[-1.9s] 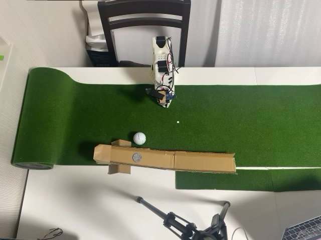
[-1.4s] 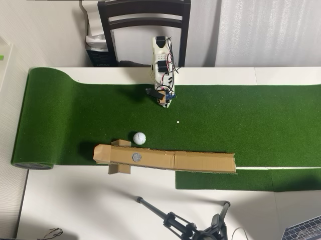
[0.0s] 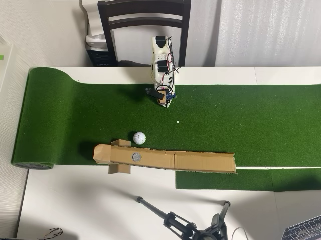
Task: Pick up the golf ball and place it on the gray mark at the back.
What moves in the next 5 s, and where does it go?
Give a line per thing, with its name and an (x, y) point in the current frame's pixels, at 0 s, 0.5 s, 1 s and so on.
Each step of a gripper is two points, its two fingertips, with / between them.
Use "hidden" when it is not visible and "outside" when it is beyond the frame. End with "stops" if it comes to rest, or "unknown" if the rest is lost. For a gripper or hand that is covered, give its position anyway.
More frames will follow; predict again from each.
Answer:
gripper: (165, 111)/(165, 111) (165, 111)/(165, 111) (165, 111)/(165, 111) (165, 111)/(165, 111) (165, 112)/(165, 112) (166, 112)/(166, 103) (166, 112)/(163, 104) (165, 107)/(168, 96) (162, 114)/(166, 98) (150, 119)/(157, 104) (148, 129)/(155, 111)

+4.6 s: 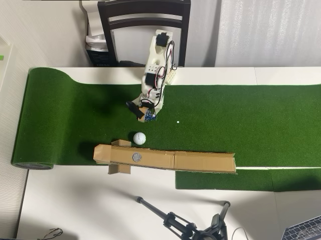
gripper: (149, 121)/(156, 105) (147, 130)/(155, 113) (149, 137)/(156, 119) (153, 142)/(159, 124) (152, 146)/(158, 129) (153, 148)/(159, 130) (148, 148)/(154, 130) (148, 148)/(154, 130) (148, 148)/(154, 130) (148, 147)/(153, 129) (147, 148)/(151, 133)

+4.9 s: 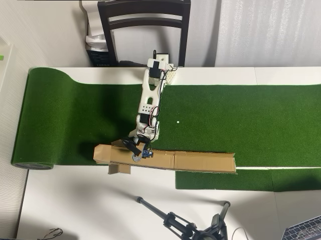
white golf ball: (139, 139) (140, 139) (140, 139) (140, 142) hidden (143, 123) (144, 140) (143, 151) (144, 154) (145, 155) (146, 156)
gripper: (147, 147)/(152, 131) (146, 149)/(150, 137) (146, 149)/(150, 138) (146, 148)/(149, 137) (146, 134)/(150, 124) (143, 133)/(147, 126) (147, 152)/(150, 145) (146, 163)/(149, 155) (147, 166)/(150, 157) stops

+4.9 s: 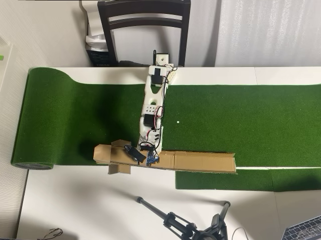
white golf ball: (146, 156) (153, 157) (197, 163) (268, 167) (310, 166) hidden hidden hidden hidden hidden hidden
gripper: (148, 168)/(150, 158) (148, 168)/(150, 158) (148, 166)/(151, 148) (148, 165)/(151, 147) (153, 144)/(155, 129) (155, 106)/(157, 100) (159, 79)/(159, 80) (159, 91)/(159, 93) (167, 106)/(165, 103) (166, 111)/(168, 103) (167, 110)/(170, 98)

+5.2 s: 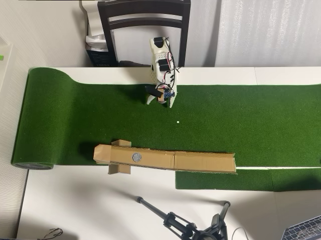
gripper: (168, 110)/(171, 99) (168, 111)/(169, 108) (163, 111)/(163, 111) stops

